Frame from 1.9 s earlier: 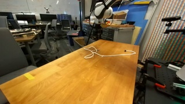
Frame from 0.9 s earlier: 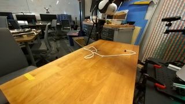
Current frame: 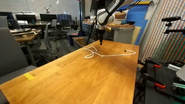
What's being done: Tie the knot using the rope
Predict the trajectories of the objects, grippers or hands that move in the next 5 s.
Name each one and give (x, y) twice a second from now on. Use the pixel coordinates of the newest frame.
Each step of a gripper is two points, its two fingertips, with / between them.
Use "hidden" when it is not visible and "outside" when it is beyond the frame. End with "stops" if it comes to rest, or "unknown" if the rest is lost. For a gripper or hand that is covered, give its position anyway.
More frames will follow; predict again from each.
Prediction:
gripper: (102, 42)/(101, 45) (101, 46)/(101, 48) (99, 48)/(98, 50) (98, 48)/(97, 50) (100, 48)/(100, 48) (101, 48)/(101, 48) (103, 44)/(102, 46) (104, 45)/(103, 48) (104, 48)/(103, 50) (103, 48)/(102, 49) (102, 49)/(102, 49)

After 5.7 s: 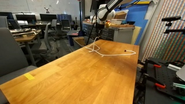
white rope: (106, 50) (112, 48) stops
gripper: (100, 38)/(100, 38) (112, 34)/(111, 34) (117, 39)/(116, 40) (114, 43)/(111, 44) (108, 45)/(102, 46) (102, 49)/(98, 49) (96, 47)/(95, 47) (92, 41)/(91, 41) (95, 40)/(92, 41) (105, 43)/(99, 44) (106, 41)/(100, 42)

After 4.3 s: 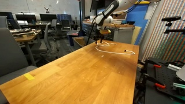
white rope: (112, 49) (112, 49) (112, 49) (112, 49) (110, 49) (108, 49) (106, 49) (105, 50) stops
gripper: (101, 43)/(96, 44) (105, 43)/(100, 44) (108, 40)/(102, 41) (108, 44)/(104, 45) (105, 44)/(104, 45) (101, 42)/(100, 42) (98, 43)/(98, 43) (95, 45)/(94, 46) (101, 45)/(97, 46) (104, 43)/(99, 44) (103, 43)/(97, 43)

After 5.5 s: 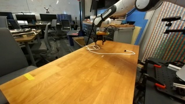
white rope: (105, 50) (105, 50) (105, 50) (105, 50) (105, 50) (105, 50) (105, 50) (105, 50) (105, 48) (108, 43) (110, 36)
gripper: (103, 45)/(96, 45) (103, 43)/(96, 42) (102, 45)/(96, 45) (99, 45)/(97, 45) (99, 45)/(96, 45) (102, 43)/(96, 42) (101, 45)/(96, 44) (99, 45)/(98, 45) (99, 40)/(98, 40) (101, 22)/(101, 21) (106, 1)/(106, 1)

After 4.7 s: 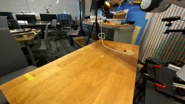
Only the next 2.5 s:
white rope: (109, 41) (111, 33) (103, 33) (98, 39) (98, 43) (100, 47)
gripper: (103, 15)/(102, 15) outside outside (88, 5)/(88, 4) (96, 19)/(95, 19) (104, 20)/(102, 20)

